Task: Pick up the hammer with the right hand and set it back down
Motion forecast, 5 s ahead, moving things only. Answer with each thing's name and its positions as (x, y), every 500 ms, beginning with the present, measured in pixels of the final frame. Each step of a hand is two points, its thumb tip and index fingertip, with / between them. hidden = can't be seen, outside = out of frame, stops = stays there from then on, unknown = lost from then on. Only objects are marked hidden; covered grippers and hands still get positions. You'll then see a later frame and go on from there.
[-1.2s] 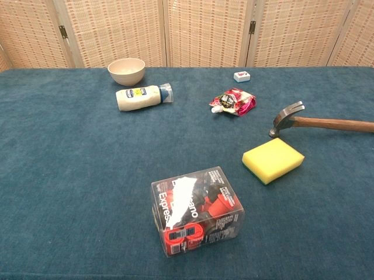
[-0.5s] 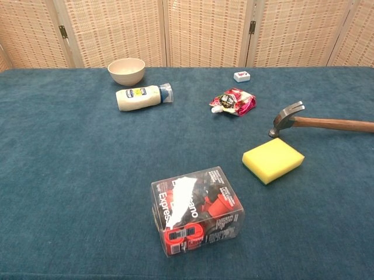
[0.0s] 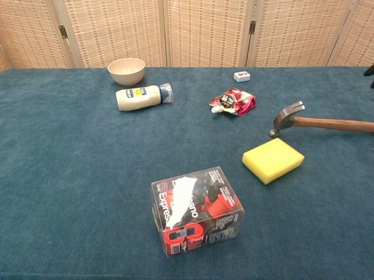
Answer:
wooden-handled claw hammer: (320, 122) (320, 122) (320, 122) (320, 122) (320, 122) (320, 122) (320, 122) (320, 121) (320, 115) (321, 111) (323, 117)
right robot hand: (373, 108)/(371, 87) (338, 112)/(324, 95) (317, 121)/(308, 108) (311, 128)/(305, 118) (307, 130)/(305, 126) (305, 128)/(304, 130) (306, 128)/(305, 130) (306, 128)/(307, 130) (310, 124)/(311, 125) (315, 120)/(317, 121) (320, 126)/(323, 127)

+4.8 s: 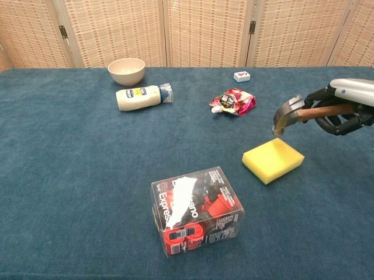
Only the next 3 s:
wooden-handled claw hammer: (321, 111) (324, 126) (317, 138) (315, 128) (318, 115) (312, 112) (316, 121)
right robot hand: (318, 121)/(320, 122) (320, 134)/(323, 135) (308, 146)/(311, 147) (305, 137)/(308, 138) (310, 123)/(313, 124) (295, 118)/(291, 110) (323, 114)/(310, 83)

